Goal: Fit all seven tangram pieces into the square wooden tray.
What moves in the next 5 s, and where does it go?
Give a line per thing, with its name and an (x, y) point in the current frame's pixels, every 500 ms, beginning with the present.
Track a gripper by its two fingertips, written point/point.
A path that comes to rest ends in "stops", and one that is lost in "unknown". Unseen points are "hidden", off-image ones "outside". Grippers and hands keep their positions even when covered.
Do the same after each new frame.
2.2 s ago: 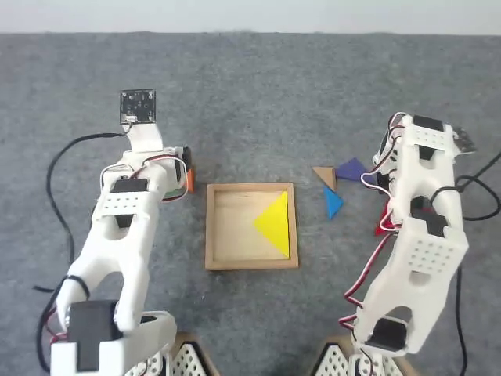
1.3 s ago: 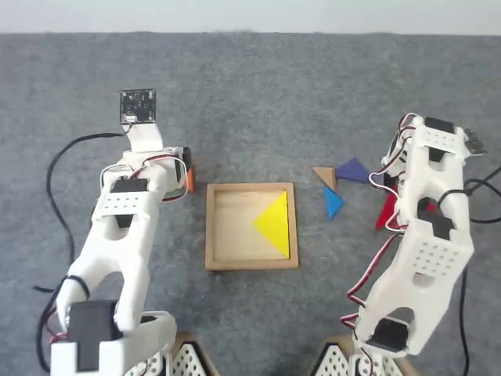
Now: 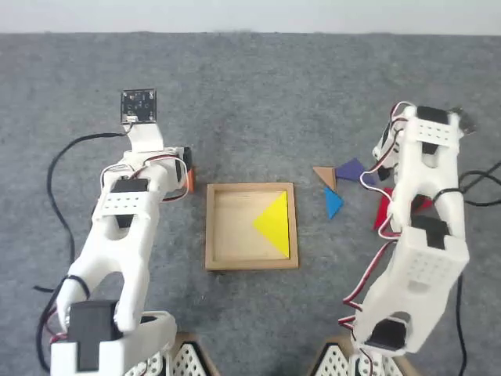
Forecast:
red triangle: (398, 207) (398, 207) (399, 207) (400, 206) (402, 203) (408, 204) (408, 204) (408, 204) (409, 204) (443, 203) (446, 203)
right gripper: (385, 175)/(413, 190) (383, 181)/(411, 196) (383, 184)/(411, 199) (386, 186)/(415, 201) (388, 186)/(416, 201) (407, 185)/(432, 203) (405, 185)/(429, 205) (399, 184)/(422, 206) (401, 184)/(423, 208) (429, 186)/(452, 211) (435, 180)/(461, 198)

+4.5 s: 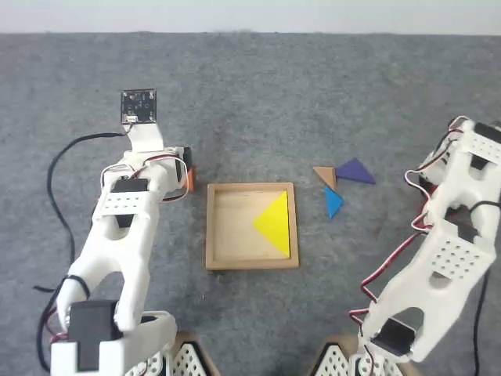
red triangle: (443, 203) (446, 203) (448, 202) (456, 210) (464, 219) (481, 258) (489, 281) hidden hidden hidden (489, 281)
right gripper: (429, 186)/(452, 211) (435, 180)/(461, 198) (442, 174)/(469, 186) (443, 186)/(473, 192) (443, 204)/(474, 204) (482, 237)/(499, 238) outside outside (478, 295)/(493, 276) (487, 295)/(497, 274) (485, 293)/(497, 273)

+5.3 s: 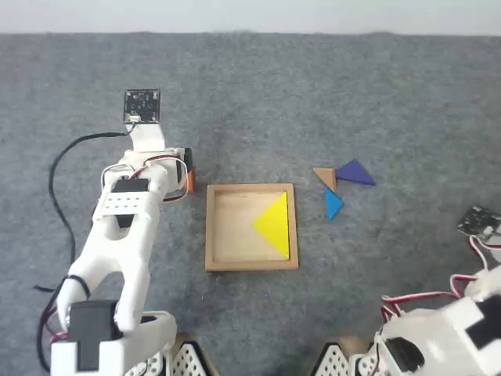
red triangle: hidden hidden hidden hidden (451, 248) (419, 230) (418, 230) (418, 230) (418, 230) (416, 233) (409, 254)
right gripper: outside outside outside outside (455, 260)/(468, 239) (416, 242)/(432, 222) (416, 244)/(431, 223) (419, 244)/(434, 223) (423, 243)/(437, 222) (420, 245)/(434, 225) (427, 251)/(441, 230)

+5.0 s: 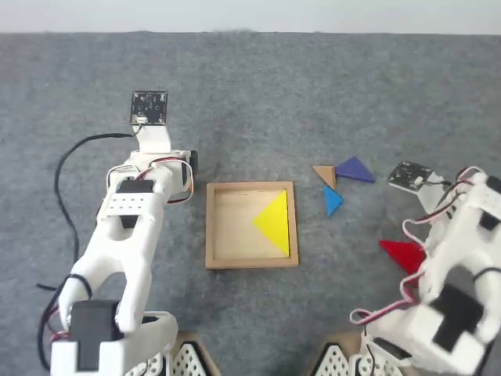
red triangle: (409, 254) (409, 254) (409, 253) (411, 251) (411, 245) (401, 218) (355, 196) (286, 179) (262, 178) (250, 180) (252, 209)
left gripper: (156, 183)/(168, 183) (156, 183)/(168, 183) (156, 183)/(168, 183) (156, 183)/(168, 183) (154, 183)/(166, 182) (143, 183)/(155, 182) (127, 182)/(138, 179) (106, 181)/(116, 175) stops
right gripper: (427, 251)/(441, 230) (415, 259)/(431, 238) (406, 265)/(423, 244) (408, 263)/(425, 242) (408, 256)/(425, 235) (399, 230)/(415, 209) (353, 208)/(369, 187) (282, 189)/(298, 168) (259, 188)/(271, 163) (247, 191)/(254, 161) (250, 220)/(254, 189)

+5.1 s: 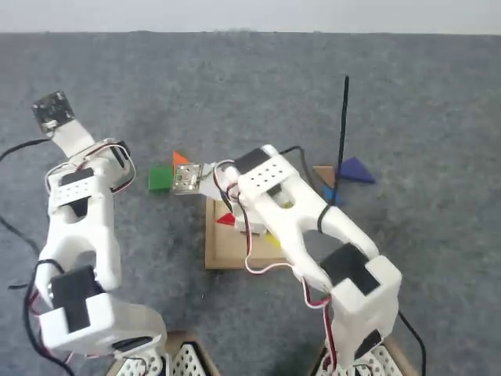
red triangle: (252, 215) (243, 230) (247, 235) (249, 241) (251, 242) (251, 242) (251, 242) (251, 242) (251, 243) (251, 243) (249, 247)
right gripper: (250, 226)/(254, 195) (245, 240)/(244, 209) (248, 245)/(247, 214) (249, 253)/(247, 220) (250, 252)/(249, 218) (253, 240)/(260, 218) (273, 230)/(282, 216) (265, 237)/(273, 227) (273, 233)/(281, 223) (269, 236)/(277, 227) (263, 240)/(271, 231)

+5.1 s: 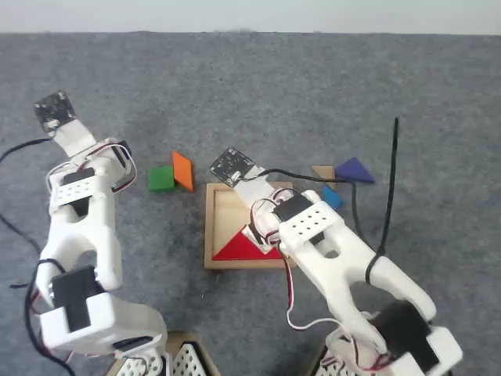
orange parallelogram: (182, 171) (182, 171) (182, 171) (182, 171) (182, 171) (182, 170) (181, 169) (208, 177) (250, 197) (251, 206) (250, 204)
green square: (161, 179) (161, 179) (161, 179) (161, 179) (161, 179) hidden hidden hidden (151, 179) stops
left gripper: (107, 179)/(117, 173) (107, 179)/(117, 173) (122, 176)/(137, 172) (146, 172)/(170, 170) (171, 168)/(204, 168) (171, 166)/(198, 169) (172, 165)/(193, 169) (200, 172)/(217, 180) (243, 190)/(258, 202) (244, 199)/(259, 211) (243, 197)/(259, 210)
right gripper: (261, 241)/(269, 232) (255, 246)/(263, 237) (267, 248)/(275, 240) (291, 249)/(300, 241) (315, 249)/(325, 242) (315, 248)/(325, 241) (315, 248)/(324, 241) (319, 245)/(328, 239) (326, 242)/(335, 237) stops

